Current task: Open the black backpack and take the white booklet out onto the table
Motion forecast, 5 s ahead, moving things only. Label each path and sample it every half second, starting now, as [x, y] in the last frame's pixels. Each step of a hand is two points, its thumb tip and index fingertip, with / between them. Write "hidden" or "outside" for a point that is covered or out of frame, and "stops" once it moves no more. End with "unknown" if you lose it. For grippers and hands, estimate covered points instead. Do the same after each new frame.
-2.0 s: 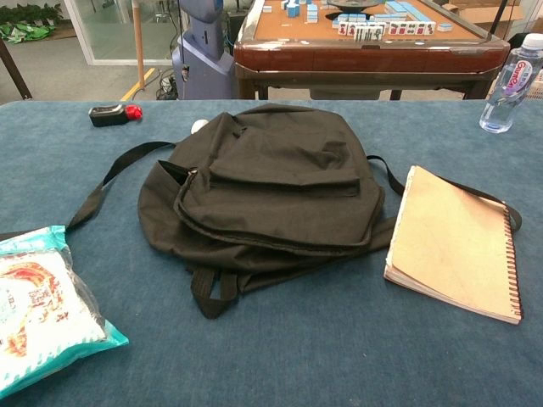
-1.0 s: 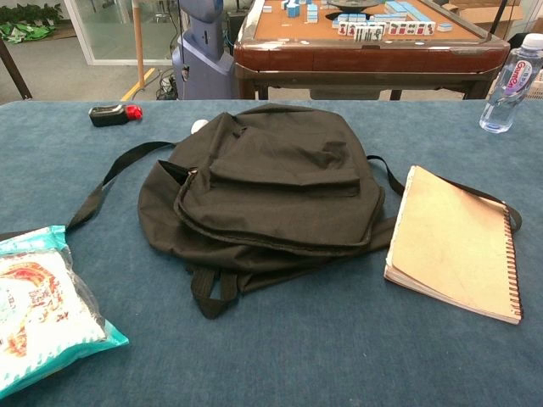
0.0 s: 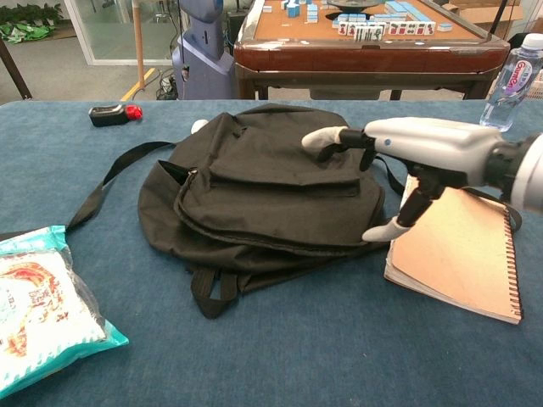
black backpack: [262, 196] [262, 196] [262, 196] [262, 196] [262, 196] [268, 182] [276, 169] [277, 172] stops
left robot hand: outside outside outside outside outside [53, 127]/[89, 66] [146, 160]/[181, 114] [188, 191]/[222, 157] [194, 215]/[232, 181] [205, 216]/[245, 178] [206, 218]/[254, 178]
right robot hand: [363, 237]/[303, 144] [319, 251]/[262, 162] [302, 230]/[256, 150] [305, 178]/[274, 119] [304, 146]/[296, 118] [329, 100]/[331, 80] [351, 76]/[353, 55] [350, 81]/[352, 62] [352, 85]/[354, 65] [353, 89]/[355, 69] [351, 94]/[355, 73]

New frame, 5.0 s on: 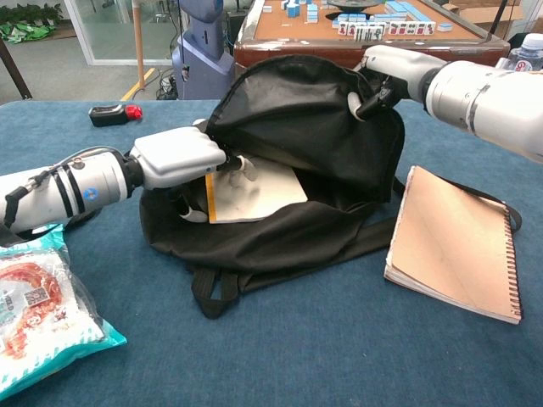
black backpack: [276, 175] [286, 176] [287, 175] [286, 175] [282, 177] [256, 180] [255, 197] [254, 203] stops
white booklet with yellow spine: [251, 182] [260, 183] [264, 172] [262, 161] [237, 133] [191, 81] [187, 81] [137, 37] [151, 62] [171, 117] [181, 168]
left robot hand: [206, 218]/[254, 178] [228, 222]/[270, 181] [239, 201]/[266, 179] [242, 170]/[256, 150] [210, 118]/[218, 90] [147, 44]/[154, 19] [136, 29]/[144, 4] outside [126, 17]/[136, 0] [165, 87]/[173, 54] [193, 139]/[214, 92]
right robot hand: [351, 94]/[355, 73] [355, 93]/[358, 72] [357, 93]/[360, 72] [360, 92]/[362, 72] [361, 98]/[363, 78] [349, 114]/[350, 92] [334, 121]/[336, 99] [311, 176]/[287, 111] [366, 146]/[335, 59] [426, 127]/[394, 34] [470, 133]/[440, 45]

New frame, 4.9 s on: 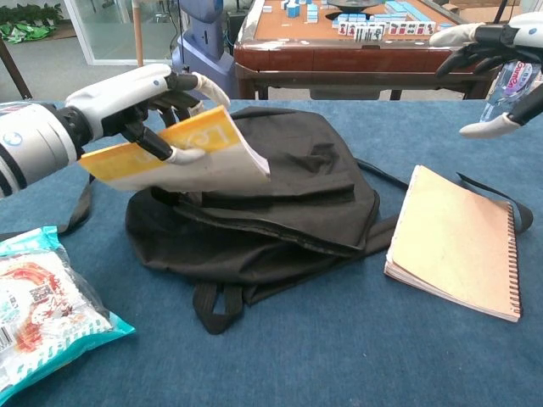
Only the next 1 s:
white booklet with yellow spine: [183, 159] [174, 203] [174, 203]
left robot hand: [204, 153]/[228, 104] [152, 81]/[160, 45] outside
right robot hand: [460, 131]/[430, 42] [512, 142]/[479, 56] outside

